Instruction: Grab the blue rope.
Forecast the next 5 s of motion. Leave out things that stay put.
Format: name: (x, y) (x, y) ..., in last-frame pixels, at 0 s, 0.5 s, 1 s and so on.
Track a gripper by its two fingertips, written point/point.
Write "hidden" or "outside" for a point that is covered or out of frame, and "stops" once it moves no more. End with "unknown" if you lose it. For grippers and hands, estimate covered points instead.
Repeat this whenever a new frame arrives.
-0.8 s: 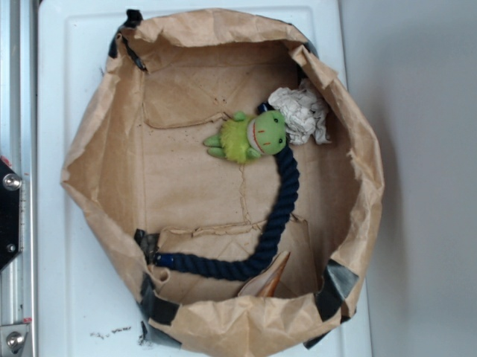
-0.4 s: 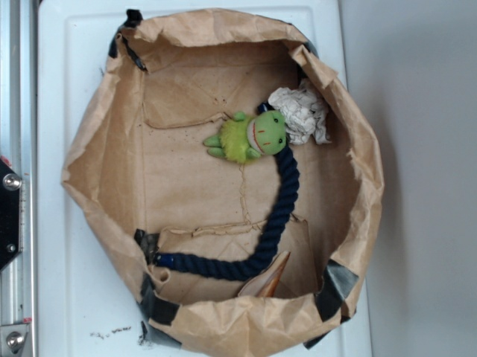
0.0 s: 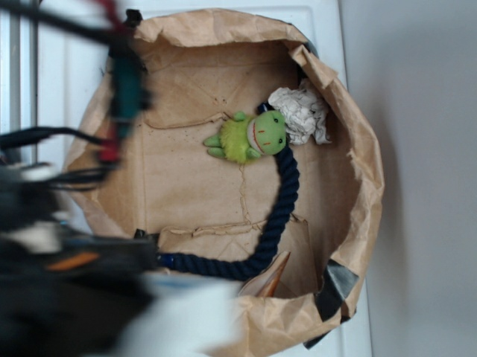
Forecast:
dark blue rope: (271, 237) (271, 237) (271, 237) (271, 237) (271, 237) (271, 237) (271, 237) (271, 236) (271, 234) (271, 218) (270, 202)
black robot gripper: (52, 253)/(45, 193) (161, 188)/(153, 122) (209, 180)/(205, 113) (228, 188)/(227, 121) (230, 190)/(230, 123) (231, 235)/(233, 173) (224, 275)/(228, 219) (221, 286)/(226, 242) (222, 276)/(226, 248) (227, 245)/(228, 222) (231, 217)/(231, 193)

